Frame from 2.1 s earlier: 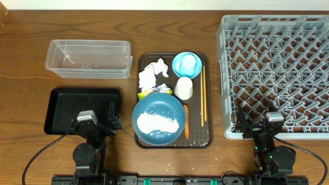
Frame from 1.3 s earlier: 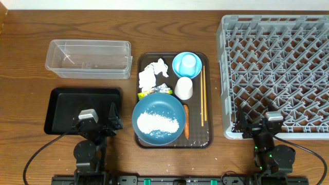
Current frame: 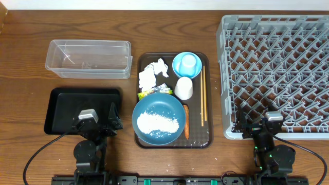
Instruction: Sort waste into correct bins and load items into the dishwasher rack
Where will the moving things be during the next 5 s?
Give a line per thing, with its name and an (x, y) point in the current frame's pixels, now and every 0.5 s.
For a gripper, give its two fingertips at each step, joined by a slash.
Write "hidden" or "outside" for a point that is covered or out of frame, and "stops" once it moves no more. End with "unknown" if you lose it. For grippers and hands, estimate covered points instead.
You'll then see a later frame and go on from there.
robot's left gripper: (87, 109)/(112, 104) (87, 109)/(112, 104) (122, 110)/(136, 111) (144, 118)/(150, 132) (125, 90)/(135, 96) (94, 93)/(113, 84) (110, 98)/(130, 95) (135, 126)/(158, 126) (153, 122)/(179, 126) (158, 125)/(183, 130) (165, 129)/(186, 135)

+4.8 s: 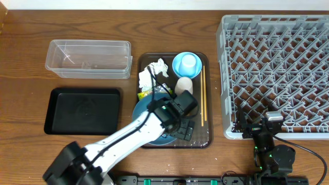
large blue plate: (159, 119) (159, 119) (158, 118) (158, 117) (158, 117) (156, 115) (143, 107) (122, 98) (96, 91) stops
white rice: hidden (157, 123) (156, 123) (156, 122) (155, 122) (153, 122) (141, 114) (133, 109) hidden (102, 107) (103, 104)
robot's left gripper: (164, 127)/(187, 133) (168, 128)/(187, 135) (172, 127)/(182, 130) (175, 128)/(182, 131) (179, 129)/(180, 129) (178, 125)/(178, 125) (173, 122)/(174, 122) (142, 99)/(143, 99) (119, 83)/(120, 83) (116, 80)/(116, 80) (112, 78)/(112, 78)

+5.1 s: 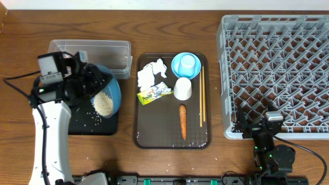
large blue plate: (99, 91) (99, 89) (93, 91) (90, 90) (86, 89) (81, 91) (81, 94) (99, 103) (117, 104) (110, 85) (102, 77)
white rice: (103, 104) (97, 107) (94, 112) stops
robot's left gripper: (110, 77)/(110, 77) (104, 77)/(104, 77) (92, 80)/(92, 80) (81, 79)/(81, 78) (81, 78)/(81, 78) (72, 79)/(72, 79) (70, 82)/(69, 82) (93, 90)/(93, 90) (133, 115)/(133, 115) (127, 88)/(127, 88) (89, 64)/(89, 63)

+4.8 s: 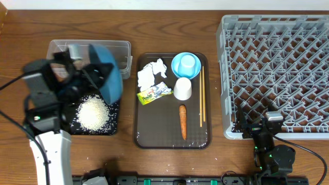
large blue plate: (105, 74) (98, 82) (90, 91) (92, 93) (111, 110) (126, 121) (141, 122) (155, 120) stops
robot's left gripper: (108, 65)/(108, 65) (78, 71)/(78, 71) (78, 75)/(77, 75) (83, 81)/(83, 81) (118, 105)/(119, 105) (137, 122)/(138, 122) (165, 121)/(166, 121) (177, 122)/(178, 123) (175, 122)/(184, 124) (185, 122)/(194, 124) (191, 130)/(199, 135)

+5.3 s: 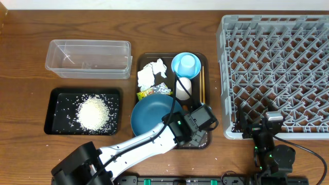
large blue plate: (157, 120) (157, 120) (158, 120) (160, 120) (169, 120) (171, 119) (163, 118) (154, 117) stops
orange carrot: (183, 122) (183, 122) (185, 122) (187, 122) (196, 123) (201, 123) (199, 124) (197, 124) (197, 124) hidden (197, 124)
robot's left gripper: (188, 127)/(196, 131) (171, 108)/(179, 110) (164, 102)/(171, 102) (171, 117)/(171, 117) (195, 124)/(195, 124) (168, 122)/(169, 122) (140, 118)/(141, 118) (132, 113)/(132, 112) (148, 115)/(165, 111) (179, 134)/(198, 135) (186, 124)/(205, 127)

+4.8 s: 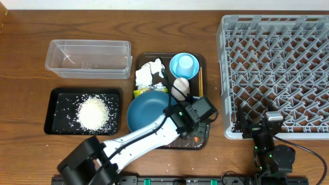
orange carrot: (197, 124) (197, 124) (197, 124) (196, 124) (196, 123) (165, 111) (124, 97) (91, 101) (88, 109) (89, 112) (89, 112)
robot's left gripper: (186, 127)/(205, 129) (185, 122)/(203, 126) (186, 123)/(201, 126) (190, 123)/(198, 124) (192, 123)/(197, 124) (195, 114)/(200, 114) (120, 94)/(124, 92) (86, 102)/(89, 98) (80, 114)/(86, 107) (83, 112)/(89, 105) (98, 102)/(109, 89)

